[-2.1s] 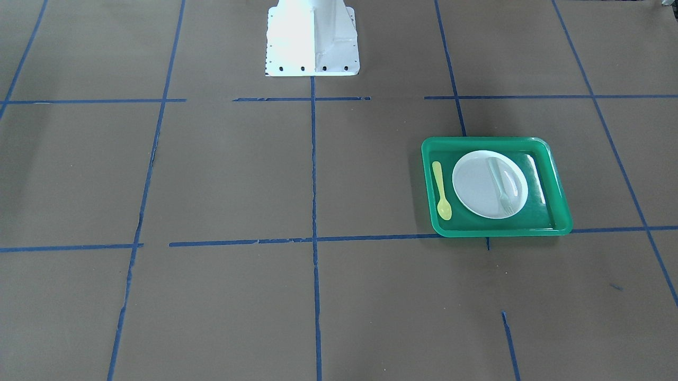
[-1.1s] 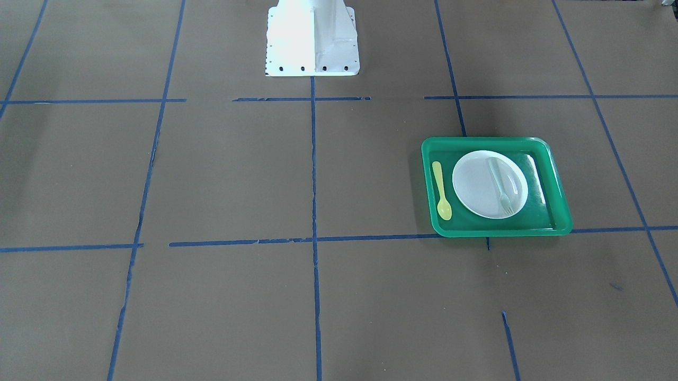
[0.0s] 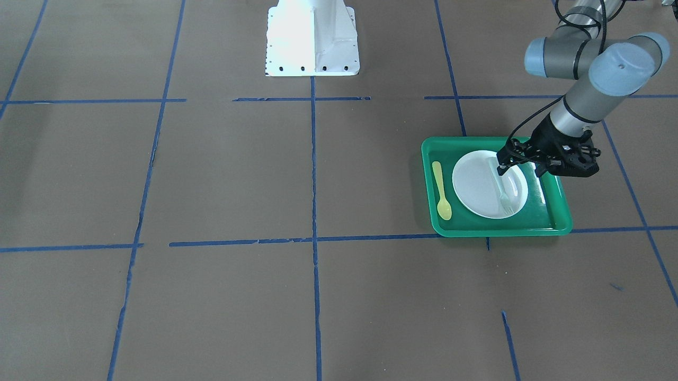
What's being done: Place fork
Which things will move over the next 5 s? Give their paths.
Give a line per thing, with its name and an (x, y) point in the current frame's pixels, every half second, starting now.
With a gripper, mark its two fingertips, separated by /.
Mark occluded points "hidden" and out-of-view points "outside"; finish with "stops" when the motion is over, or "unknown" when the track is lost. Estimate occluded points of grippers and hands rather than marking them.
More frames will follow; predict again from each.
pale green plastic fork: (499, 184) (499, 184) (499, 184) (499, 184) (499, 184) (499, 184) (499, 184) (499, 183) (504, 177) (526, 180) (545, 182)
black robot gripper: (500, 173)/(537, 176) (498, 178)/(529, 181) (495, 184)/(522, 187) (494, 188)/(515, 191) (494, 188)/(512, 190) (495, 188)/(509, 189) (496, 187)/(506, 188) (497, 184)/(504, 185) (500, 178)/(507, 179) (523, 181)/(529, 182) (542, 184)/(549, 185)

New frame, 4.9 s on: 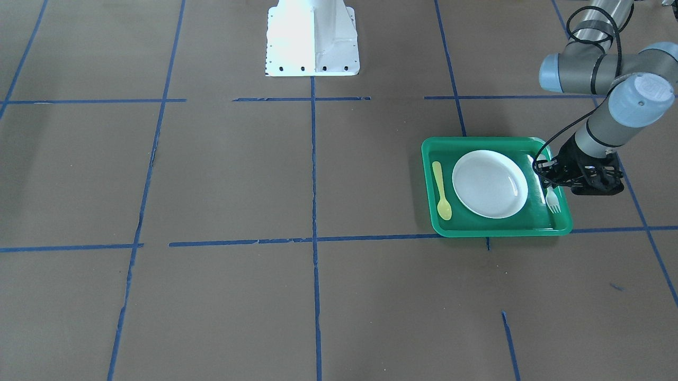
black robot gripper: (542, 183)/(549, 184) (541, 186)/(548, 187) (540, 189)/(546, 190) (542, 191)/(550, 192) (552, 187)/(568, 189) (563, 183)/(586, 186) (592, 177)/(623, 181) (631, 170)/(670, 176) outside outside outside

